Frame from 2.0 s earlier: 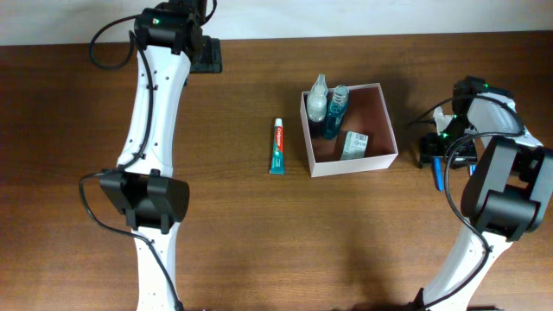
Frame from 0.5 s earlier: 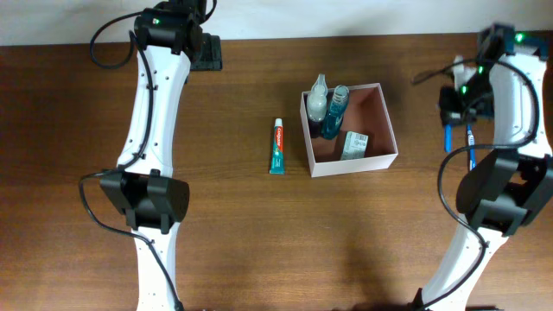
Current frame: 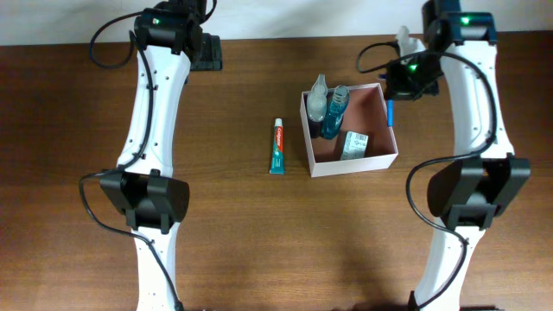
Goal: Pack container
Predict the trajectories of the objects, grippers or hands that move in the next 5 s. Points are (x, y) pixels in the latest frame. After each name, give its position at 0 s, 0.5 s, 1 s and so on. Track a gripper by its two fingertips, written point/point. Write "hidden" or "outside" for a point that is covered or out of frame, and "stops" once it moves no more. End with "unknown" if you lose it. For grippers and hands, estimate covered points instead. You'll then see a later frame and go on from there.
blue razor: (390, 103) (371, 130) stops
blue and white toothbrush: hidden hidden (471, 143) (471, 143) (471, 143) (471, 143) (471, 143) (471, 146) (469, 119) (400, 100) (367, 125)
robot's right gripper: (385, 97)/(386, 97) (379, 97)/(385, 97) (445, 103)/(458, 106) (484, 132)/(497, 136) (484, 137)/(498, 139) (469, 146)/(482, 148) (468, 150)/(474, 151) (470, 153)/(470, 153) (464, 123)/(464, 123) (388, 102)/(388, 102) (374, 112)/(384, 114)

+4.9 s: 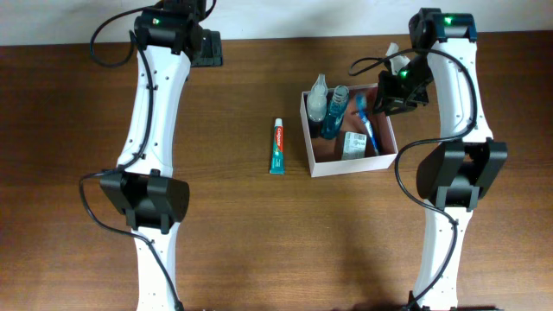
robot's left gripper: (164, 57)/(208, 55) (167, 77)/(211, 76) (172, 88)/(216, 88) (209, 101)/(251, 105) (215, 107)/(258, 109) (229, 126)/(269, 128) (245, 141)/(284, 142) (250, 144)/(287, 144) (251, 151)/(287, 151) (272, 158)/(298, 159) (264, 153)/(288, 152)
robot's right gripper: (374, 112)/(383, 113) (393, 101)/(429, 110) (503, 99)/(548, 119) (544, 115)/outside outside outside stops

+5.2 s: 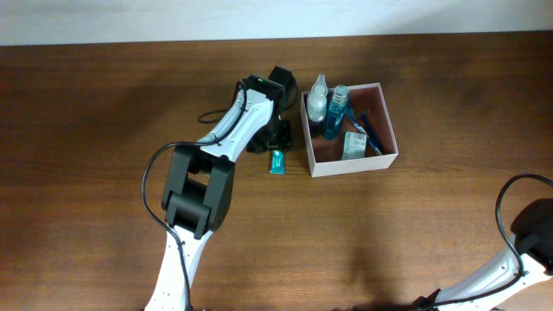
Colgate toothpaste tube: (277, 147) (271, 148) (271, 148) (271, 148) (271, 148) (271, 149) (271, 149) (270, 148) (268, 137) (302, 123) (361, 111)
robot's left gripper: (262, 153)/(284, 152) (265, 155)/(277, 154) (262, 117)/(276, 117) (261, 135)/(274, 135) (263, 137)/(276, 138) (266, 140)/(279, 141) (266, 139)/(279, 140) (266, 143)/(278, 144) (269, 143)/(273, 144) (280, 69)/(286, 69) (379, 86)/(386, 90)

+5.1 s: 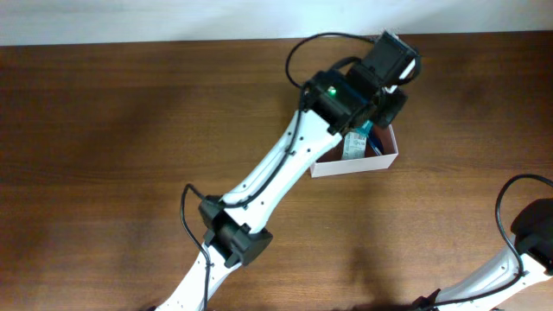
Colgate toothpaste tube: (372, 109) (363, 117) hidden (344, 131) stops
robot's left gripper: (379, 94)/(386, 98) (364, 109)/(371, 115) (354, 107)/(377, 125) (350, 89)/(379, 112) (223, 97)/(276, 123) (123, 106)/(188, 109) (62, 219)/(134, 211) (47, 242)/(119, 233) (53, 228)/(113, 204) (95, 196)/(150, 186) (120, 188)/(172, 186)

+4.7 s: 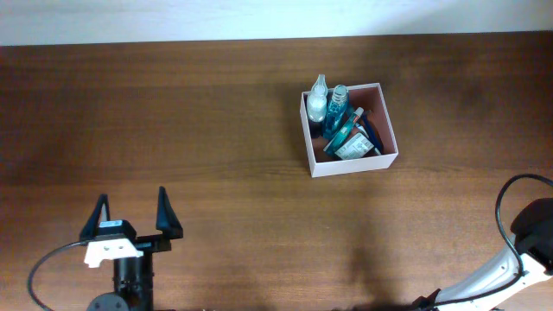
robot's left gripper: (107, 194)/(160, 186) (127, 189)/(178, 187) (137, 197)/(183, 194) stops
robot's right gripper: outside outside outside outside outside outside outside outside (497, 92)/outside (431, 148)/(502, 132) (396, 183)/(456, 166)

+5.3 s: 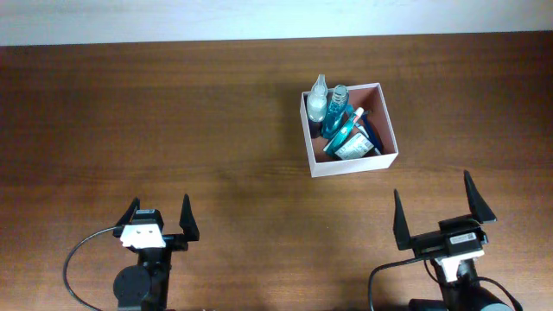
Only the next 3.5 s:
robot's right gripper: (397, 189)/(457, 172) (386, 187)/(440, 172) (376, 193)/(422, 179) (374, 197)/(419, 183) stops

